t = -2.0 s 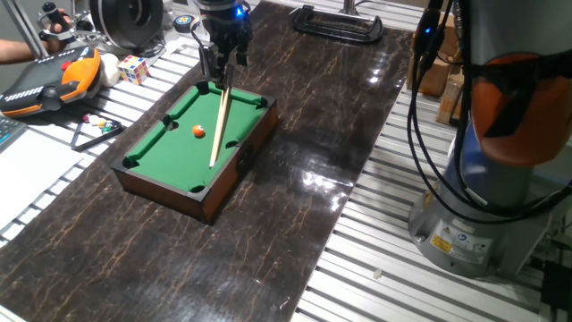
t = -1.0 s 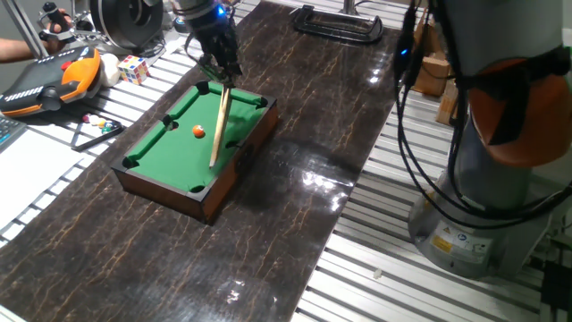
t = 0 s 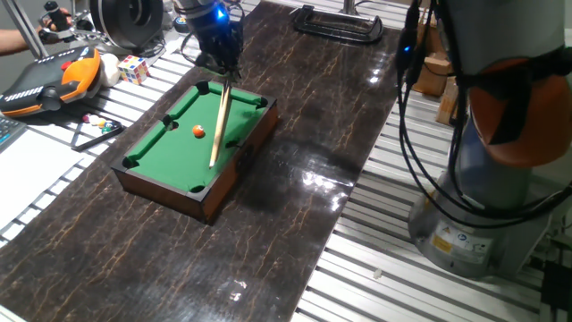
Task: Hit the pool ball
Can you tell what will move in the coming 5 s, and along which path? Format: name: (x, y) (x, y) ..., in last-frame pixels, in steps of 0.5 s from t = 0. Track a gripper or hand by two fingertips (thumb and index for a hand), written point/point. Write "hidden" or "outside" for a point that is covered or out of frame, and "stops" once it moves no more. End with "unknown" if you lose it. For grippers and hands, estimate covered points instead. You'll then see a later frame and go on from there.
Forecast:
operator's hand: (54, 25)/(68, 15) (44, 3)/(55, 1) outside outside outside outside outside outside (32, 5)/(46, 1) (32, 10)/(47, 4) (33, 13)/(48, 4)
gripper: (236, 78)/(236, 78) (236, 79)/(236, 79) (235, 79)/(235, 79) (230, 80)/(230, 80) (223, 87)/(223, 87) (223, 88)/(223, 88) (222, 82)/(222, 82) (209, 85)/(223, 83) (204, 94)/(221, 92) (207, 99)/(225, 98) (212, 102)/(230, 102)

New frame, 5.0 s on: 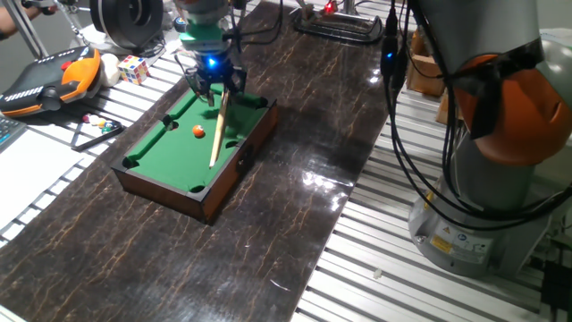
wooden pool cue: (220, 125) (220, 125) (220, 125) (217, 116) (214, 108) (213, 103) (214, 102) (212, 105) (208, 100) (208, 82) (209, 78)
gripper: (212, 103)/(230, 102) (216, 105)/(228, 105) (219, 105)/(225, 104) (213, 91)/(220, 90) (211, 84)/(218, 84) (210, 81)/(217, 81) (210, 82)/(217, 81) (210, 81)/(217, 81) (210, 77)/(217, 77) (211, 57)/(218, 57) (215, 47)/(221, 47)

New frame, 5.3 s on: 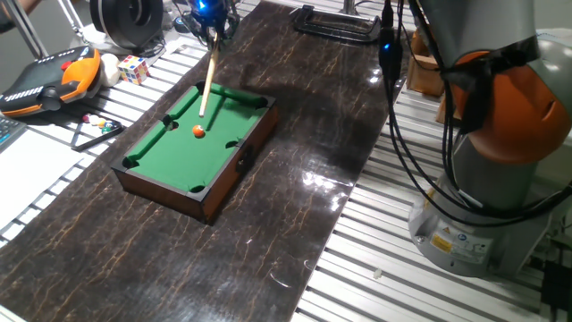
wooden pool cue: (209, 76) (210, 75) (209, 75) (207, 80) (205, 94) (203, 103) (200, 99) (205, 95) (205, 106) (206, 116) (208, 114)
orange pool ball: (198, 131) (198, 131) (198, 131) (198, 133) (195, 142) (194, 148) (193, 148) (193, 150) (193, 159) (192, 169) (191, 173)
gripper: (213, 47)/(220, 48) (213, 45)/(219, 45) (212, 46)/(218, 46) (210, 48)/(216, 48) (211, 62)/(217, 62) (204, 72)/(210, 72) (203, 67)/(210, 67) (207, 63)/(213, 63) (205, 70)/(211, 70) (206, 86)/(213, 86) (207, 84)/(214, 83)

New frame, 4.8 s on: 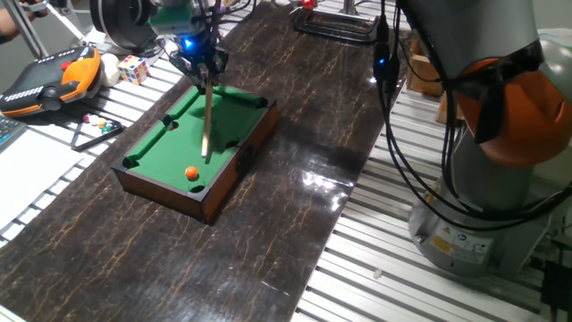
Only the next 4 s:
wooden pool cue: (207, 113) (209, 115) (209, 123) stops
gripper: (206, 83)/(213, 83) (208, 87)/(215, 86) (208, 96)/(214, 96) (207, 98)/(214, 97) (206, 100)/(213, 100) (204, 103)/(211, 102) (199, 106)/(212, 104) (194, 96)/(212, 92) (205, 86)/(208, 85)

